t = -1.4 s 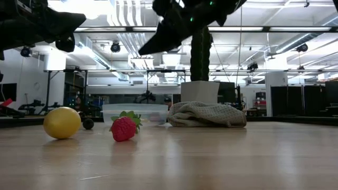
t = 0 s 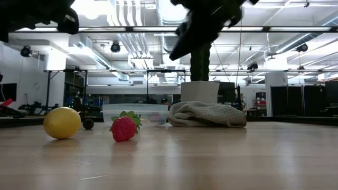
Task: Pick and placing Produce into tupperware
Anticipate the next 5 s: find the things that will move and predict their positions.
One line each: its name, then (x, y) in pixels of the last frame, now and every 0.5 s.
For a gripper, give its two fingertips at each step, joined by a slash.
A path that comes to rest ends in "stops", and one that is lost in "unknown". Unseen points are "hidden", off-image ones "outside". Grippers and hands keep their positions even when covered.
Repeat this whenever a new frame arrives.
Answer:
robot's left gripper: outside outside (119, 31)/(119, 31) (85, 55)/(85, 55) (63, 70)/(60, 67) (5, 71)/outside outside outside outside outside outside
robot's right gripper: (173, 56)/(171, 57) (226, 14)/(223, 17) (232, 35)/(230, 36) (227, 41)/(226, 41) (225, 45)/(224, 46) (225, 48)/(224, 48) (225, 49)/(224, 49) (227, 51)/(225, 52) stops

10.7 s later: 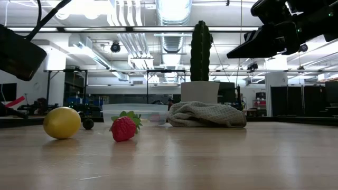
small blueberry: hidden hidden hidden hidden hidden hidden (103, 85) (131, 93) (128, 104) hidden (146, 121)
robot's left gripper: outside outside outside outside outside (27, 96)/(26, 93) (107, 81)/(108, 79) (132, 100)/(132, 100) (131, 106)/(132, 107) (120, 93)/(120, 93) (100, 95)/(105, 93)

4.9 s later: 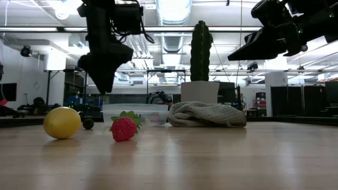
dark blackberry: (88, 124) (88, 124) (88, 124) (88, 124) (88, 124) (88, 124) (89, 124) (90, 124) (87, 121) (80, 109) (106, 90)
robot's left gripper: (105, 92)/(110, 91) (92, 98)/(100, 96) (94, 100)/(104, 99) (87, 110)/(97, 111) (86, 122)/(96, 123) (86, 127)/(96, 129) (87, 126)/(97, 128) (90, 126)/(95, 127) (87, 122)/(92, 123) (80, 107)/(84, 109) (107, 88)/(110, 89)
robot's right gripper: (230, 58)/(228, 59) (231, 61)/(229, 61) (232, 63)/(230, 63) stops

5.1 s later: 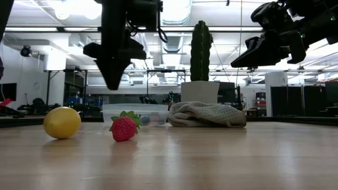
dark blackberry: (112, 85) (123, 97) (124, 105) hidden hidden hidden hidden hidden hidden hidden hidden
robot's left gripper: (112, 87)/(115, 88) (122, 96)/(125, 97) (123, 107)/(126, 107) (125, 107)/(132, 108) (156, 62)/(161, 59) (135, 0)/outside (115, 22)/(115, 15) (97, 56)/(95, 50) (74, 71)/(88, 62) (62, 89)/(86, 81) (46, 86)/(75, 84)
robot's right gripper: (233, 66)/(232, 65) (233, 66)/(232, 66) (233, 66)/(232, 66) (233, 66)/(232, 66) (233, 66)/(232, 66) (234, 68)/(233, 68) (232, 52)/(230, 53) (232, 52)/(230, 53) (232, 53)/(230, 54) (238, 66)/(236, 66) (244, 76)/(241, 76)

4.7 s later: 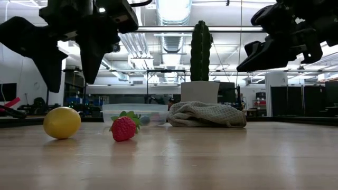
yellow lemon: (62, 123) (62, 123) (62, 123) (62, 123) (57, 123) (53, 123) (52, 123) (56, 123) (61, 123) (61, 119) (62, 110)
robot's left gripper: (61, 88)/(92, 78) (49, 87)/(79, 85) (53, 93)/(81, 90) (50, 110)/(81, 109) (47, 122)/(80, 122) (43, 125)/(75, 127) (45, 126)/(77, 127) (44, 134)/(77, 134) (50, 135)/(76, 135) (53, 132)/(78, 131) (56, 115)/(80, 114)
robot's right gripper: (240, 69)/(238, 70) (244, 77)/(242, 77) (245, 79)/(243, 78) (245, 79)/(243, 79) (246, 81)/(244, 80) stops

